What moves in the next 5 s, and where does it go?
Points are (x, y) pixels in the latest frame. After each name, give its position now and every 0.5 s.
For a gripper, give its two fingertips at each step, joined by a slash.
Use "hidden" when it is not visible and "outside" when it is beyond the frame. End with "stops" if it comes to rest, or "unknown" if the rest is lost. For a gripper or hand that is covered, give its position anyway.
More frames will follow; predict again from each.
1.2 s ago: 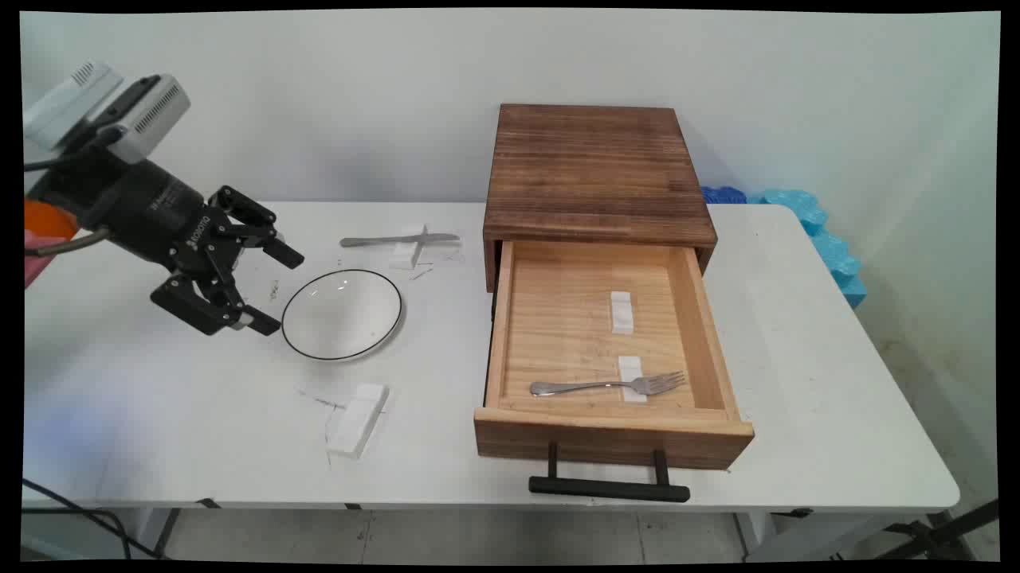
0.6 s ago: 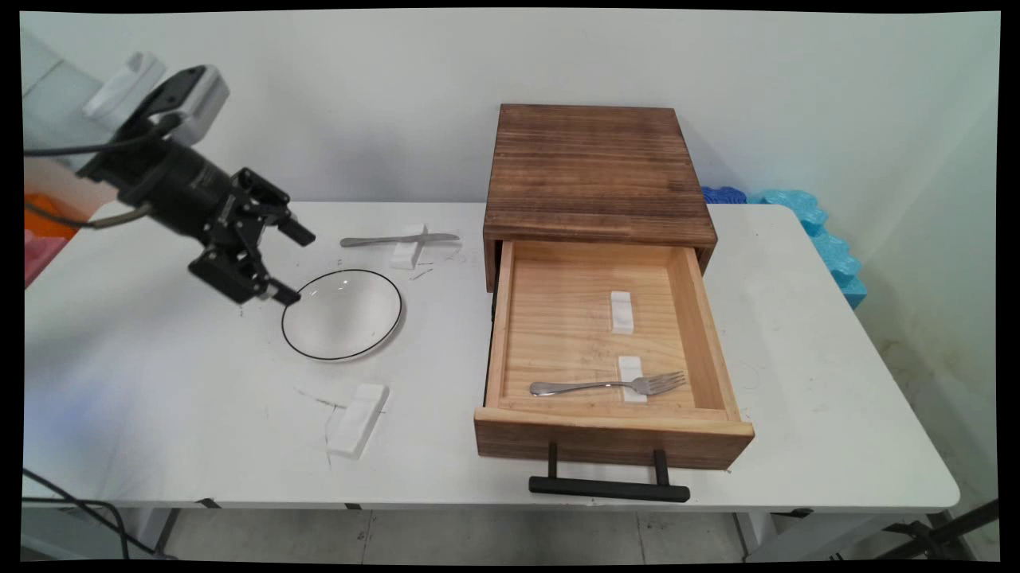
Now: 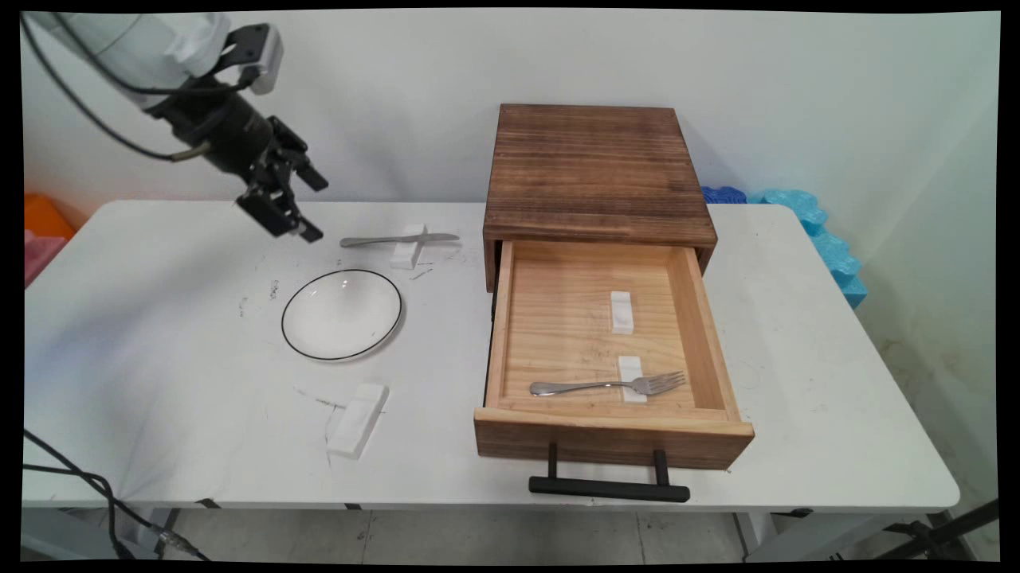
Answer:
black two-finger gripper: (317, 239)/(324, 186) (331, 227)/(335, 180) (344, 215)/(347, 173) (358, 225)/(364, 186) (371, 239)/(380, 203) (374, 245)/(383, 211) (375, 251)/(384, 217) (376, 253)/(384, 223) (383, 248)/(386, 237) (384, 245)/(387, 234) (376, 232)/(379, 222)

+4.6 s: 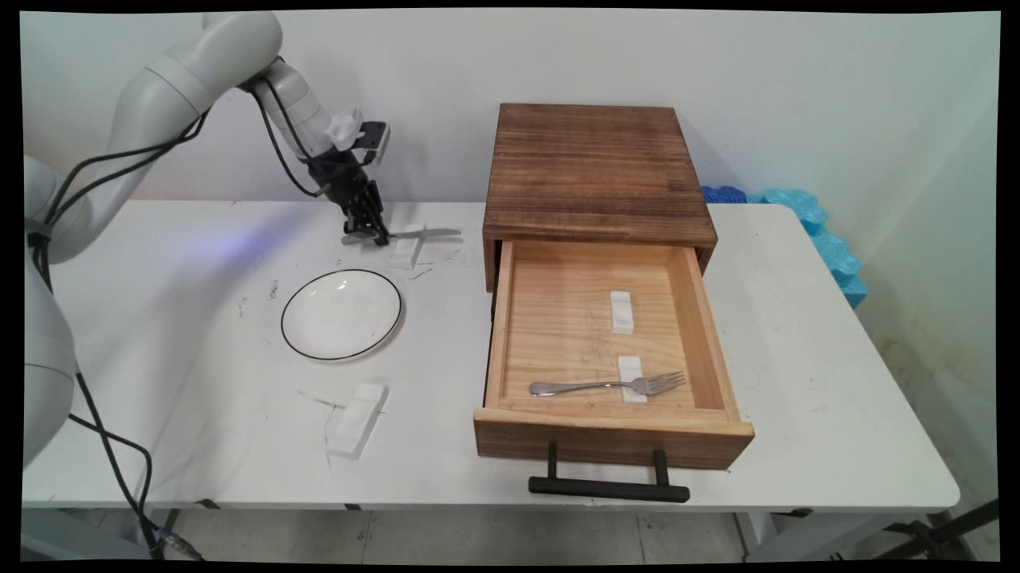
silver table knife: (402, 236) (391, 219) (373, 203) (359, 189) (354, 178) (388, 168) (448, 173) (512, 193) (562, 222) (591, 253) (606, 277)
black two-finger gripper: (384, 245)/(387, 234) (374, 229)/(377, 219) (354, 215)/(358, 204) (339, 203)/(342, 192) (332, 197)/(336, 184) (364, 190)/(367, 176) (421, 196)/(424, 182) (484, 213)/(486, 200) (534, 239)/(534, 226) (564, 267)/(564, 255) (579, 290)/(579, 277)

